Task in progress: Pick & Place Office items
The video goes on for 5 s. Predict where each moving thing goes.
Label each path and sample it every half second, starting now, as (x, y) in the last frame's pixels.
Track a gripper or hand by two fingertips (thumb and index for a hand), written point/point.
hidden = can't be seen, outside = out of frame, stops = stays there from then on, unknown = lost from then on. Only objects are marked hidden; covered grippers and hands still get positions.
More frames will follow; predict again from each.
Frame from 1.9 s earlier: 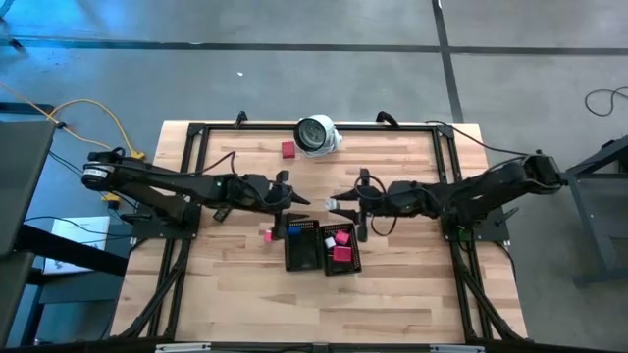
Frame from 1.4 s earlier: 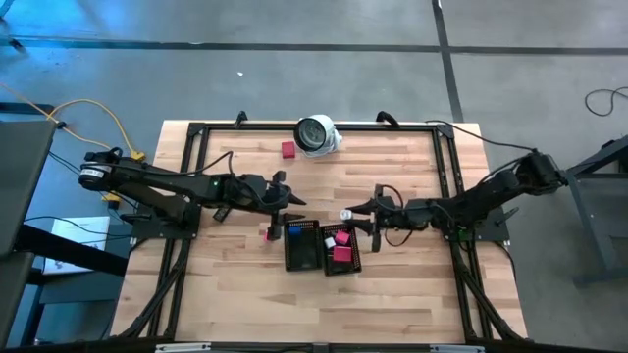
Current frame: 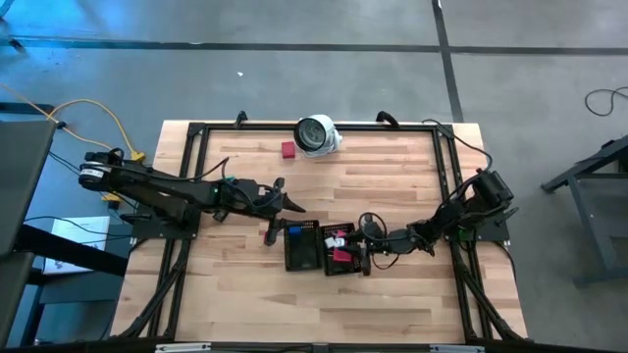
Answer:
robot's left gripper: (305, 212)/(304, 223) (306, 212)/(304, 223) (306, 212)/(304, 223) (306, 214)/(304, 225) (306, 214)/(304, 225) (293, 203)/(293, 214) (279, 189)/(282, 199) (274, 198)/(276, 208) (253, 183)/(258, 192) (234, 173)/(240, 180) (234, 178)/(241, 187)
robot's right gripper: (338, 246)/(339, 240) (338, 247)/(339, 241) (335, 251)/(336, 245) (335, 255)/(337, 243) (336, 254)/(336, 240) (342, 235)/(345, 220) (349, 215)/(355, 200) (350, 214)/(357, 200) (350, 216)/(356, 202) (349, 221)/(354, 206) (349, 223)/(353, 209)

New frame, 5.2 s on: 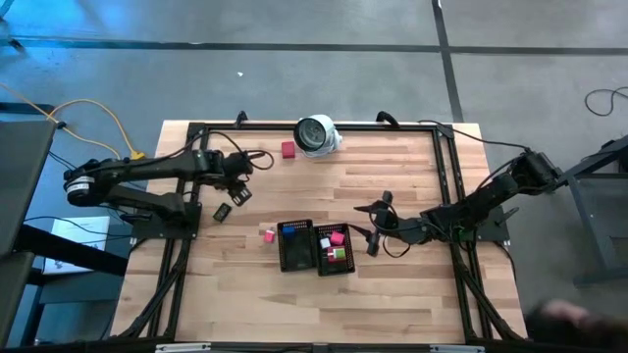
person's hand: (551, 304)/(543, 311) (520, 171)/(512, 181) (493, 88)/(486, 99) outside outside outside outside outside outside outside outside
robot's left gripper: (232, 176)/(239, 185) (224, 167)/(233, 175) (227, 169)/(235, 176) (227, 173)/(235, 180) (229, 183)/(236, 190) (232, 188)/(239, 195) (247, 186)/(251, 195) (233, 172)/(239, 181) (228, 175)/(235, 184) (231, 181)/(238, 189) (230, 183)/(237, 191)

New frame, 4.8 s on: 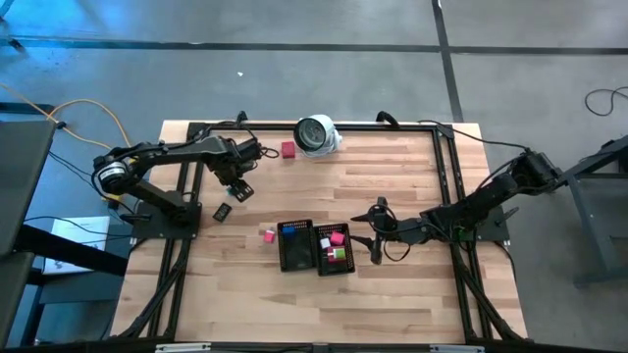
teal sharpener: (233, 187) (233, 187) (233, 187) (247, 184) (261, 181) (280, 190) (298, 207) (306, 208) (310, 207) stops
robot's left gripper: (230, 182)/(237, 190) (231, 184)/(238, 193) (230, 185)/(236, 192) (231, 191)/(233, 193) (247, 179)/(248, 181) (279, 194)/(279, 196) (304, 211)/(304, 214) (309, 211)/(309, 214) (315, 211)/(315, 214) stops
robot's right gripper: (348, 235)/(350, 221) (348, 235)/(350, 220) (348, 235)/(350, 221) (348, 235)/(350, 221) (347, 235)/(349, 220) (332, 220)/(334, 205) (313, 213)/(314, 198) (312, 215)/(312, 200) (312, 212)/(312, 202) (312, 208)/(312, 207) (312, 209)/(312, 207)

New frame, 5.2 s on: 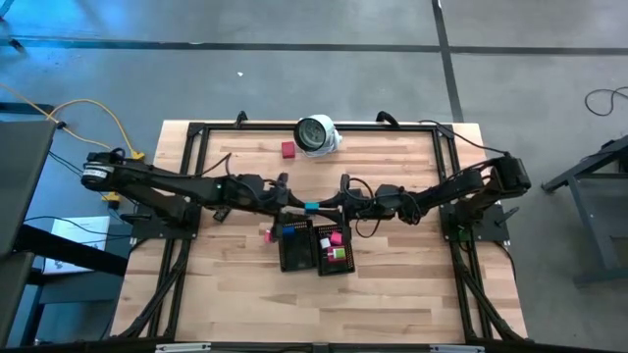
teal sharpener: (311, 206) (312, 212) (313, 218) (314, 219) (313, 219) (312, 218) (312, 217) (308, 216) (302, 215) (297, 219) (292, 225)
robot's left gripper: (310, 208)/(309, 217) (291, 192)/(292, 200) (300, 202)/(300, 209) (307, 211)/(308, 218) (310, 214)/(310, 222) (311, 215)/(311, 223) (314, 216)/(314, 222) (313, 215)/(313, 219) (304, 210)/(304, 214) (292, 216)/(292, 220) (291, 224)/(291, 228)
robot's right gripper: (313, 208)/(313, 207) (315, 216)/(315, 214) (316, 221)/(316, 219) (316, 222)/(316, 220) (316, 221)/(316, 220) (316, 221)/(316, 219) (316, 221)/(316, 220) (316, 223)/(316, 218) (315, 228)/(314, 214) (323, 218)/(323, 200) (337, 222)/(338, 204)

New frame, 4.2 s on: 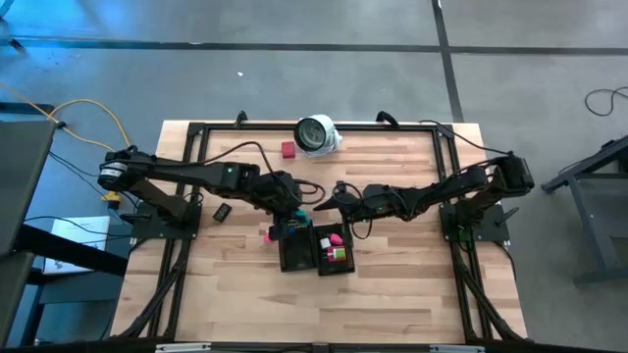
teal sharpener: (299, 215) (295, 221) (290, 228) (286, 234) (288, 239) (289, 243) stops
robot's left gripper: (299, 212)/(299, 216) (291, 221)/(291, 225) (291, 223)/(291, 227) (283, 230)/(283, 233) (288, 236)/(288, 239) (287, 238)/(287, 241) stops
robot's right gripper: (315, 227)/(314, 211) (332, 220)/(332, 202) (338, 223)/(339, 204) stops

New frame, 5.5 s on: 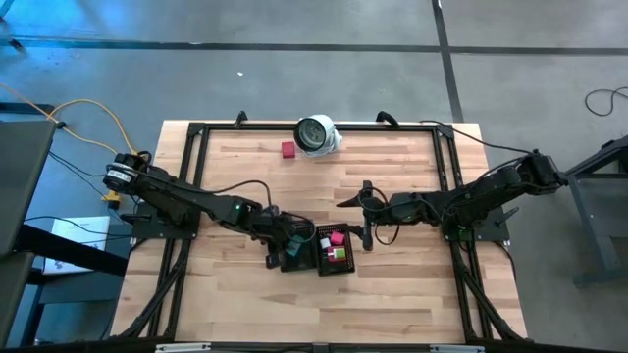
small pink and white sharpener: hidden (269, 236) (269, 236) (269, 236) (269, 236) (269, 236) (269, 236) hidden hidden (274, 226) (293, 205)
robot's left gripper: (288, 239)/(289, 246) (285, 225)/(285, 233) (257, 200)/(260, 207) (257, 213)/(261, 220) (261, 198)/(265, 205) (252, 206)/(255, 213) (262, 220)/(264, 226) (271, 235)/(274, 240) (269, 238)/(272, 244) (266, 235)/(269, 240) (256, 220)/(260, 225)
robot's right gripper: (336, 225)/(336, 207) (336, 224)/(336, 206) (342, 216)/(345, 199) (345, 214)/(349, 198) (355, 208)/(360, 191) (370, 202)/(376, 186) (369, 207)/(374, 191) stops

